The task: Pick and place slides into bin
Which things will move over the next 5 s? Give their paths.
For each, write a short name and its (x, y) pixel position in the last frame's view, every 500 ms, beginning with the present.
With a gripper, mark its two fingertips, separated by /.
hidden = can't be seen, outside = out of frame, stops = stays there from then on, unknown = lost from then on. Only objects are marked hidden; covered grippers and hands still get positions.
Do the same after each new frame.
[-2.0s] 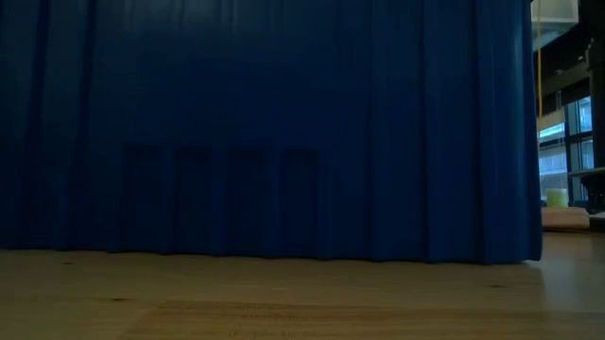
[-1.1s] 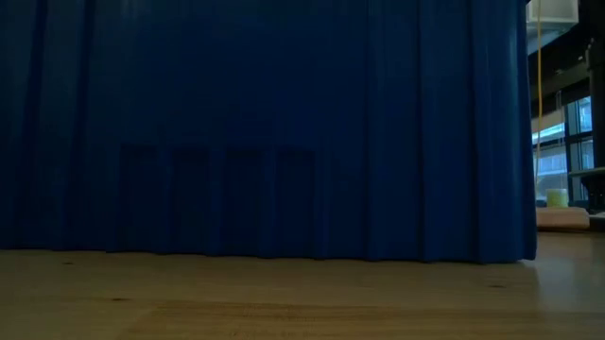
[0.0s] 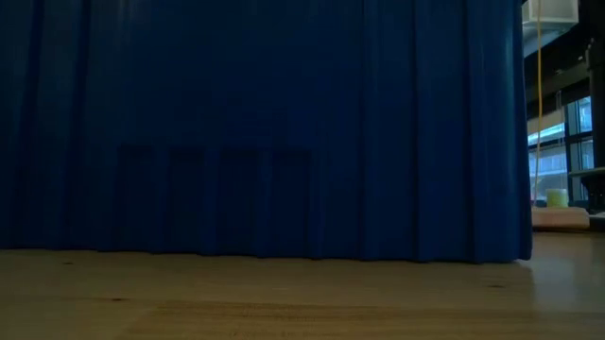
black robot gripper: outside outside outside outside outside outside outside outside outside (541, 96)/(493, 96) (528, 109)/(480, 109)

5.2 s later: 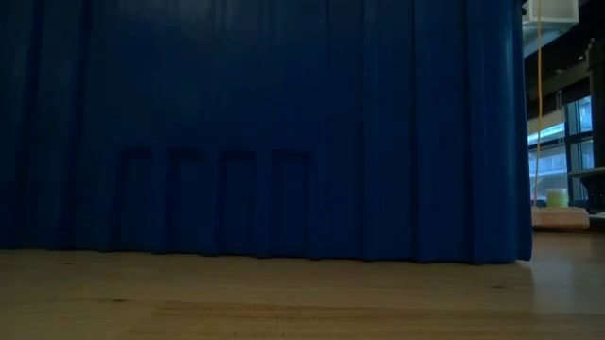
blue plastic bin: (223, 118) (223, 118) (223, 118) (223, 118) (223, 118) (223, 118) (223, 118) (226, 118) (229, 118) (249, 119) (273, 119)
pale pink slide: (554, 218) (554, 218) (549, 218) (535, 218) (520, 218) (506, 217) (506, 217) hidden hidden hidden hidden
black robot gripper: (515, 118)/(468, 118) (549, 165)/(499, 165) (532, 185)/(496, 185) outside outside outside outside outside outside outside outside

